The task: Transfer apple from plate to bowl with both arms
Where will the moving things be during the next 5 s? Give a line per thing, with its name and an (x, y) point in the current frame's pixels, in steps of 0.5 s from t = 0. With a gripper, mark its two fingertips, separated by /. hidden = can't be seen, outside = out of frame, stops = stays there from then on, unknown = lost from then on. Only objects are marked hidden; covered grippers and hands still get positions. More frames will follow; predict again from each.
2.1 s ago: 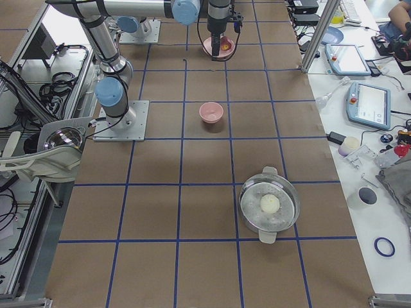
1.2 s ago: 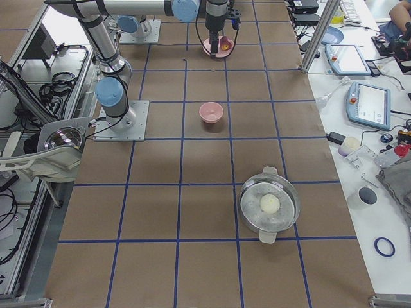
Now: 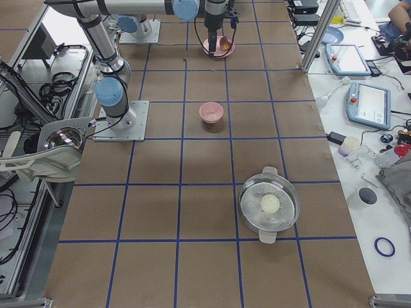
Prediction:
pink bowl: (211, 112) (211, 112) (211, 112) (211, 112) (211, 112) (211, 112) (211, 112) (211, 112) (211, 110) (211, 109) (211, 102)
left gripper: (211, 56)/(212, 53) (211, 56)/(212, 53) (211, 56)/(212, 53) (211, 56)/(212, 53) (210, 58)/(211, 54) (212, 72)/(213, 69) (215, 96)/(218, 93) (218, 122)/(221, 119) (217, 121)/(220, 118) (216, 120)/(219, 117) (215, 114)/(217, 111)
right gripper: outside outside outside outside outside outside (230, 29)/(230, 24) (231, 39)/(230, 34) (230, 42)/(228, 36) (228, 46)/(226, 39) (227, 45)/(225, 39)

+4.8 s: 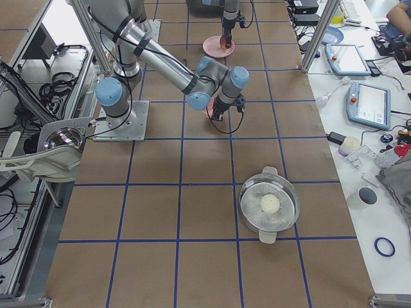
pink bowl: (211, 108) (209, 92) (207, 75) stops
red-yellow apple: (225, 43) (224, 36) (224, 30) hidden hidden hidden (214, 58) (210, 68) (207, 75) stops
left gripper: (215, 119)/(218, 117) (214, 103)/(216, 101) (212, 87)/(215, 85) (214, 84)/(217, 82) (217, 85)/(220, 83) (219, 78)/(221, 75) (220, 67)/(222, 64) (221, 64)/(223, 61) (221, 61)/(223, 58) stops
right gripper: (227, 47)/(225, 41) (227, 41)/(224, 34) (226, 34)/(224, 27) (226, 31)/(223, 25) (225, 31)/(222, 25) (222, 43)/(218, 37) (217, 62)/(213, 56) (214, 71)/(210, 65) (212, 73)/(208, 67) (215, 59)/(210, 54) (219, 43)/(214, 38)

